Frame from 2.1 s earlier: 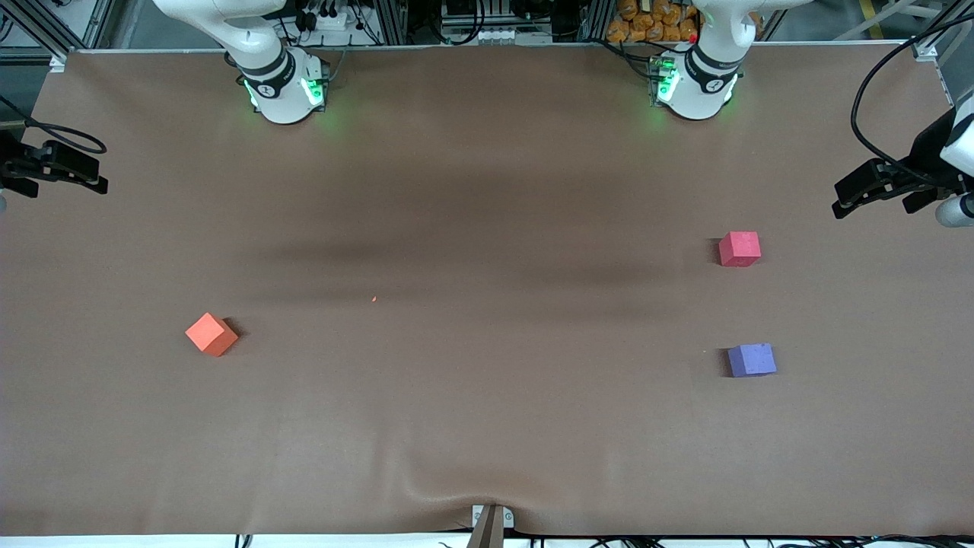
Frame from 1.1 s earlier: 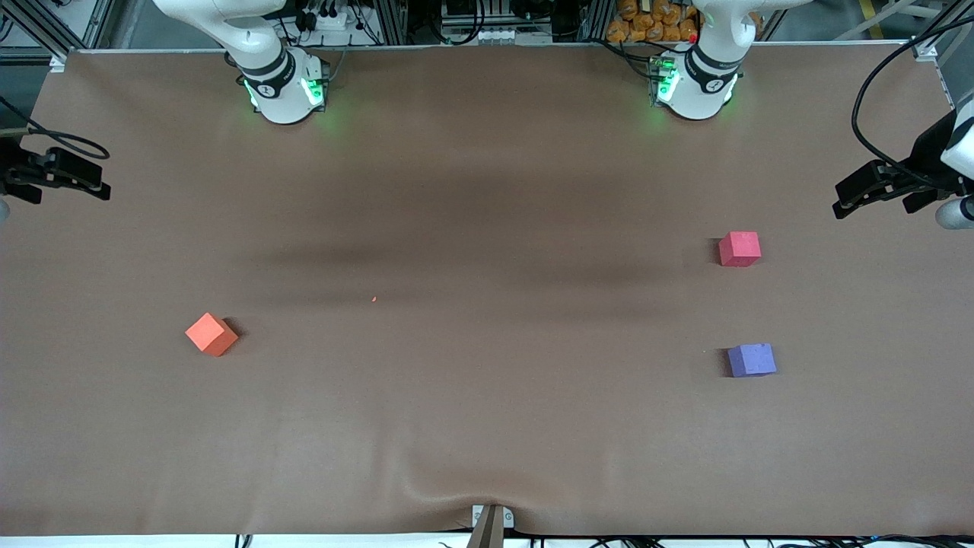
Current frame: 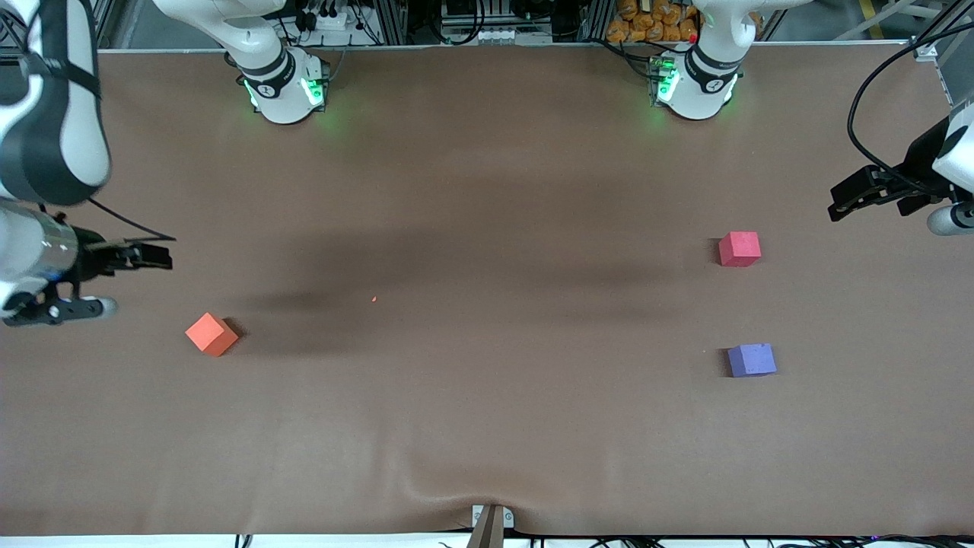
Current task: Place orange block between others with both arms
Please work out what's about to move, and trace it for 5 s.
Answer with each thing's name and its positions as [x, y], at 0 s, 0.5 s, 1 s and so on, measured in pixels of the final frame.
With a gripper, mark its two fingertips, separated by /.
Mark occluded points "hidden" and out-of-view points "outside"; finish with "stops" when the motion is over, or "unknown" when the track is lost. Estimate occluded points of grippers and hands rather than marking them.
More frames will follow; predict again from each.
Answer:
orange block: [212, 335] [212, 335] [212, 335] [212, 335] [212, 335] [212, 335] [215, 337] [221, 339] [232, 358] [310, 351] [384, 328]
robot's right gripper: [114, 269]/[167, 263] [148, 305]/[196, 293] [167, 335]/[207, 310] [179, 343]/[211, 311] [185, 347]/[216, 316] [186, 349]/[216, 319] [190, 346]/[219, 317] [207, 345]/[225, 327] [217, 362]/[235, 346] [302, 356]/[319, 341] [381, 328]/[401, 318]

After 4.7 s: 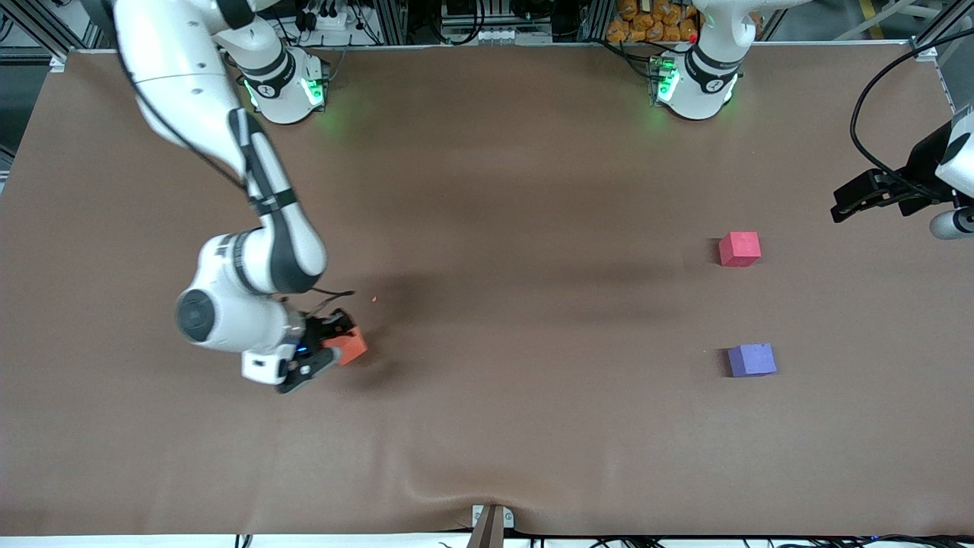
orange block: [344, 344] [417, 315] [478, 288] [515, 273] [535, 268] [545, 265] [549, 263] [549, 262] [549, 262] hidden hidden
robot's left gripper: [836, 217]/[898, 211] [835, 217]/[897, 211] [832, 218]/[893, 211] [824, 227]/[884, 220] [754, 260]/[809, 252] [651, 293]/[699, 279] [646, 303]/[692, 289] [613, 294]/[657, 282] [578, 271]/[621, 263] [549, 267]/[591, 264] [537, 264]/[577, 265]
robot's right gripper: [332, 346]/[351, 333] [415, 314]/[436, 306] [468, 284]/[489, 281] [508, 266]/[530, 265] [532, 260]/[553, 260] [536, 258]/[563, 258] [522, 264]/[561, 266] [449, 258]/[493, 264] [355, 256]/[400, 267] [232, 251]/[277, 260] [122, 252]/[168, 255]

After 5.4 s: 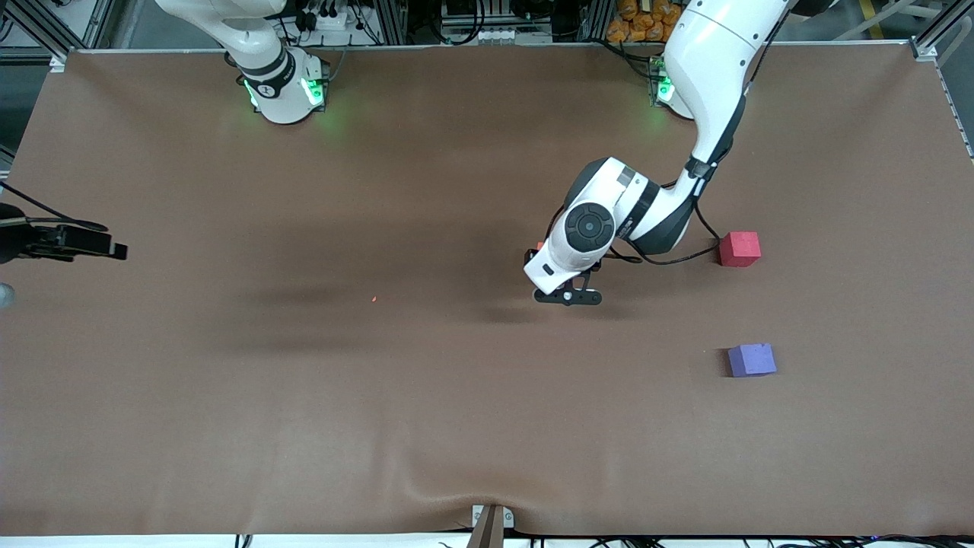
orange block: [549, 262] hidden hidden hidden [571, 273] [607, 290] [647, 302] [692, 304] [724, 307] [772, 307] [776, 300]
robot's left gripper: [538, 264]/[576, 266] [533, 259]/[571, 262] [530, 260]/[567, 263] [534, 260]/[561, 263] [536, 260]/[557, 262] [575, 286]/[598, 285] [657, 306]/[681, 306] [682, 305]/[706, 304] [712, 309]/[736, 308] [766, 310]/[789, 312] [766, 302]/[790, 304]
robot's right gripper: [75, 255]/[124, 253] [32, 255]/[93, 250] [44, 255]/[106, 250] [56, 245]/[115, 245] [38, 238]/[100, 238] [39, 238]/[100, 238] [52, 233]/[111, 231] [36, 228]/[97, 228] [25, 225]/[88, 226] stops

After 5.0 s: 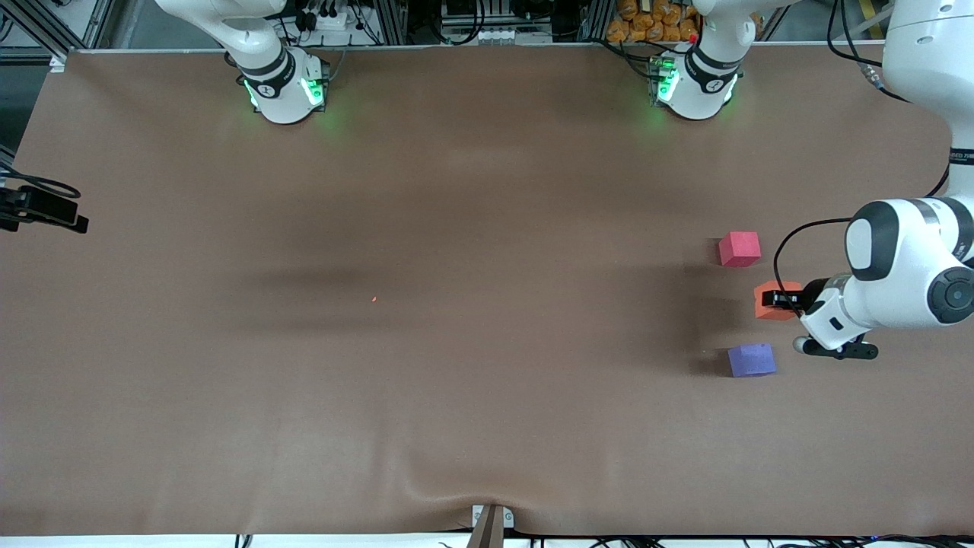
orange block: [776, 300] [760, 297] [754, 300] [752, 302] stops
robot's left gripper: [765, 301]/[789, 303] [750, 298]/[772, 300] [743, 299]/[765, 301] [743, 303]/[765, 305] [743, 304]/[765, 305] [742, 304]/[765, 305] [740, 306]/[762, 306] [736, 306]/[758, 306] [732, 310]/[772, 310] [782, 342]/[831, 341] [854, 316]/[915, 313]

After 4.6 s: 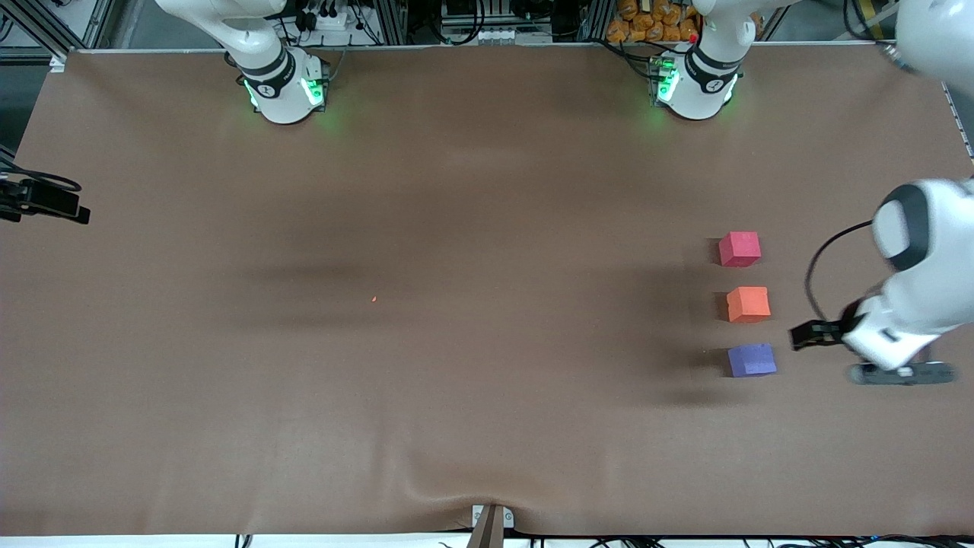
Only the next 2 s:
robot's left gripper: [797, 346]/[849, 345] [859, 306]/[921, 303] [898, 224]/[967, 217] [880, 210]/[944, 204] [856, 191]/[919, 187]

